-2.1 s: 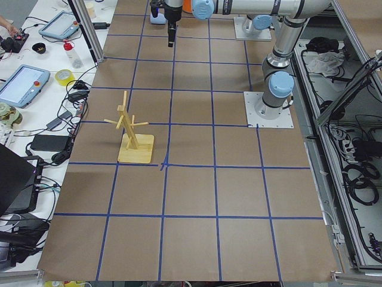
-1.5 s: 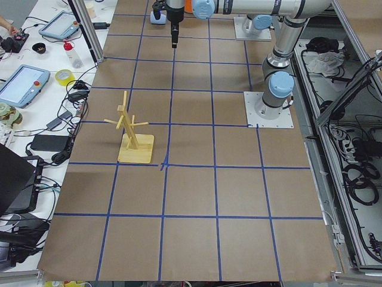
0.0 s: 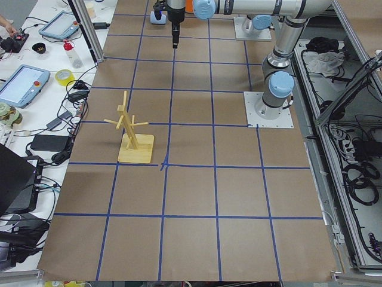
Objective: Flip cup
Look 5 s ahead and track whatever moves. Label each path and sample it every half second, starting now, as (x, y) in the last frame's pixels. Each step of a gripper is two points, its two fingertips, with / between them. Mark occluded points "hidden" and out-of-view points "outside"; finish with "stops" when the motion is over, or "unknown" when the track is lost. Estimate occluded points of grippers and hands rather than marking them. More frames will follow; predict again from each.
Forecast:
robot's right gripper: outside outside outside outside outside outside outside (160, 9)/(161, 2) (159, 20)/(158, 13) (158, 24)/(158, 17) (157, 24)/(156, 18)

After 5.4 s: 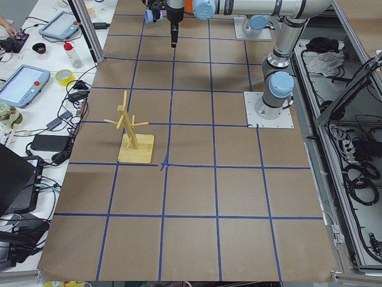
light blue cup: (153, 16) (156, 35) (160, 53) (164, 61) (165, 64) stops
robot's left gripper: (174, 48)/(173, 36) (173, 48)/(173, 36) (173, 50)/(173, 38) (172, 51)/(172, 39) (173, 51)/(172, 39) (173, 51)/(173, 39) (173, 51)/(173, 39) (172, 52)/(172, 39) (170, 59)/(169, 45) (170, 64)/(168, 48) (173, 70)/(171, 56)
robot's right gripper: (155, 22)/(151, 15) (158, 39)/(149, 34) (166, 57)/(155, 54) (170, 64)/(158, 63) (172, 67)/(160, 66) (173, 68)/(160, 67) (172, 59)/(158, 58) (175, 36)/(162, 32) (179, 7)/(172, 1) outside outside

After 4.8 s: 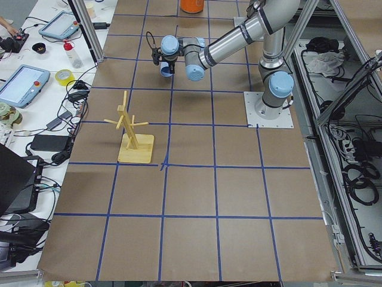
light blue cup: (167, 67) (167, 67) (167, 67) (166, 67) (166, 67) (165, 66) (164, 65) (161, 66) (156, 70) (150, 77) (144, 85)
robot's left gripper: (172, 70)/(170, 55) (172, 70)/(170, 56) (169, 72)/(168, 57) (167, 71)/(165, 56) (165, 70)/(164, 59) (163, 67)/(163, 59) (162, 63)/(162, 61) (160, 59)/(160, 58) (154, 62)/(153, 61) (146, 78)/(146, 77) (139, 83)/(139, 82)

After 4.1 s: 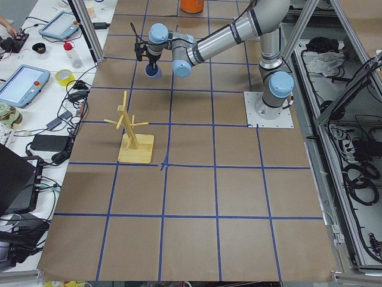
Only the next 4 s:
light blue cup: (154, 71) (148, 79) (142, 88) (141, 93) (145, 97) stops
robot's left gripper: (151, 65)/(151, 64) (144, 81)/(144, 80) (138, 83)/(138, 82) (139, 87)/(139, 86) (142, 91)/(142, 89) (140, 91)/(142, 81) (153, 77)/(154, 66) (172, 54)/(171, 43) (175, 50)/(173, 39)

